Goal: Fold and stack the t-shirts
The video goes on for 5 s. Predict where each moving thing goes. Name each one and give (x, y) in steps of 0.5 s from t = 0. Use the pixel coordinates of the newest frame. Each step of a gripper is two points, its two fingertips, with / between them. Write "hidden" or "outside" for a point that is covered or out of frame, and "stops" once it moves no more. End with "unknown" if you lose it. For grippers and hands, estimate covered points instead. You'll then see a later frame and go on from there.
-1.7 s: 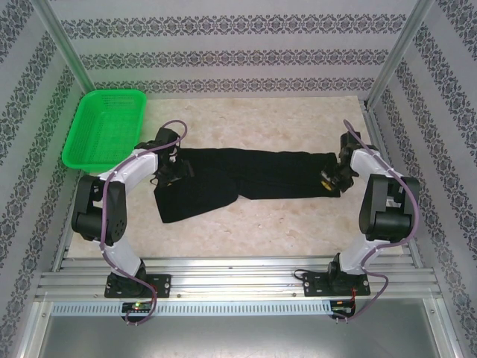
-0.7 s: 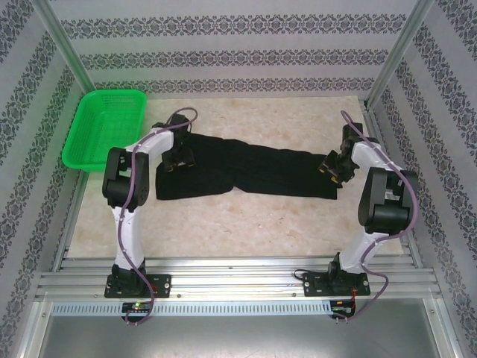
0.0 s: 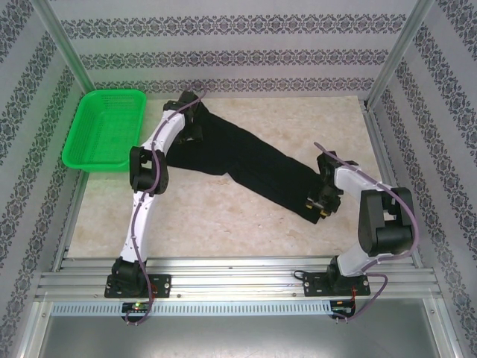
black t-shirt: (243, 159) (244, 161) (244, 162) (246, 162) (248, 167) stops
robot's left gripper: (181, 143)/(195, 141) (184, 129)/(204, 125) (172, 139)/(192, 132) (179, 151)/(194, 144) (187, 135)/(201, 129) (201, 123)/(215, 114) (193, 120)/(210, 110) (209, 130)/(215, 127) (215, 136)/(218, 134) (221, 128)/(224, 126) (223, 119)/(230, 113)
robot's right gripper: (312, 207)/(321, 212) (303, 205)/(314, 211) (294, 176)/(312, 181) (291, 187)/(308, 190) (274, 208)/(291, 211) (241, 214)/(258, 217) (252, 168)/(269, 173) (253, 177)/(269, 182) (240, 200)/(256, 203) (226, 218)/(242, 218) (225, 214)/(242, 214)

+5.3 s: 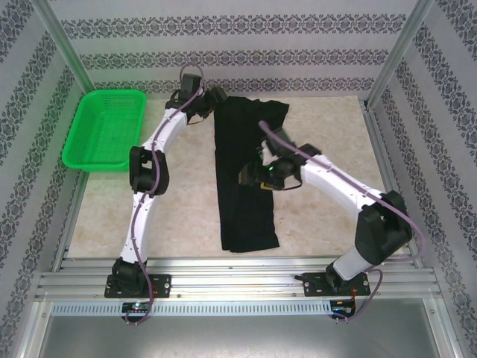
robot's left gripper: (213, 107)/(224, 97) (190, 125)/(206, 114) (178, 181)/(196, 170) (169, 209)/(187, 196) (165, 224)/(183, 210) (173, 228)/(192, 214) (204, 246)/(223, 239) (213, 244)/(227, 238) (216, 243)/(226, 239) stops
robot's right gripper: (243, 182)/(261, 186) (275, 142)/(291, 149) (273, 127)/(284, 132) (275, 128)/(280, 131) (270, 111)/(276, 119) (264, 92)/(274, 103) (281, 198)/(294, 206) (275, 240)/(287, 247) (271, 238)/(283, 245) (268, 237)/(278, 242) (270, 240)/(275, 243)

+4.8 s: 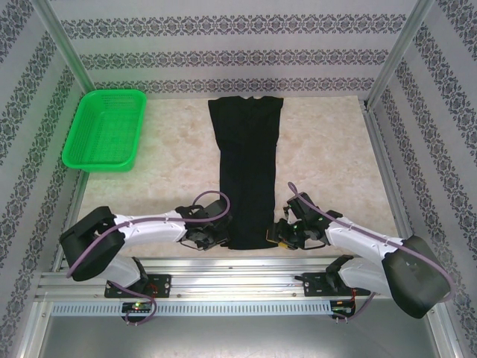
black t-shirt: (247, 169) (248, 168) (248, 167) (249, 167) (249, 166) (248, 151) (247, 143) stops
robot's left gripper: (217, 243)/(225, 240) (223, 241)/(226, 240) (239, 227)/(239, 227) (222, 231)/(222, 231) (223, 230)/(223, 230) (219, 195)/(219, 195) (219, 158)/(219, 158) (219, 141)/(219, 141) (221, 138)/(221, 138) (210, 125)/(227, 112) (199, 148)/(219, 136)
robot's right gripper: (268, 239)/(276, 243) (269, 236)/(271, 238) (276, 231)/(277, 232) (280, 236)/(281, 236) (282, 238)/(282, 238) (282, 197)/(282, 197) (278, 157)/(279, 157) (276, 138)/(277, 138) (275, 136)/(275, 136) (272, 119)/(284, 126) (282, 149)/(295, 157)

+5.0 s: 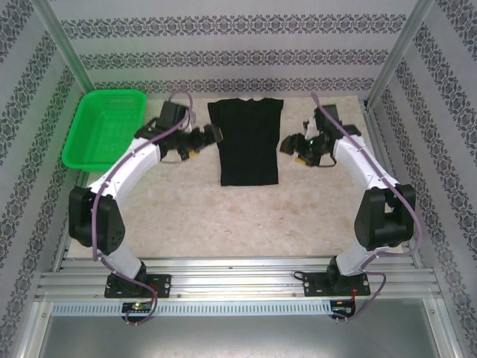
black t-shirt: (247, 140) (247, 140) (247, 140) (249, 150) (250, 166) (252, 178) (253, 169) (253, 165) stops
robot's left gripper: (199, 150)/(219, 139) (218, 188)/(232, 179) (224, 181)/(234, 175) (228, 175)/(229, 175) (222, 189)/(222, 189) (221, 207)/(222, 206) (225, 171)/(225, 171) (228, 155)/(228, 155) (228, 149)/(229, 149) (228, 146)/(232, 142) (213, 120)/(231, 105)
robot's right gripper: (282, 151)/(295, 159) (274, 181)/(285, 187) (270, 175)/(277, 180) (273, 175)/(273, 175) (276, 187)/(276, 187) (280, 215)/(280, 215) (283, 178)/(284, 178) (284, 159)/(284, 160) (284, 151)/(285, 151) (283, 147)/(285, 149) (279, 120)/(296, 130)

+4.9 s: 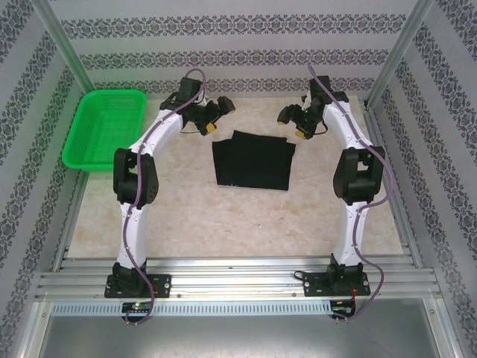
black t-shirt: (253, 161) (253, 161) (256, 159) (282, 145) (309, 134) (315, 132) (319, 124) (324, 118) stops
robot's left gripper: (216, 126)/(232, 111) (188, 120)/(209, 108) (168, 155)/(193, 145) (152, 153)/(177, 141) (149, 157)/(174, 145) (148, 155)/(173, 144) (136, 159)/(161, 146) (128, 167)/(153, 153) (113, 188)/(137, 172) (115, 193)/(141, 181) (129, 181)/(153, 175)
robot's right gripper: (281, 123)/(295, 134) (263, 145)/(283, 151) (245, 169)/(265, 168) (283, 155)/(302, 153) (314, 134)/(334, 134) (290, 122)/(311, 127) (290, 145)/(306, 151) (303, 133)/(321, 139) (312, 126)/(338, 133) (329, 188)/(355, 197) (322, 172)/(347, 178)

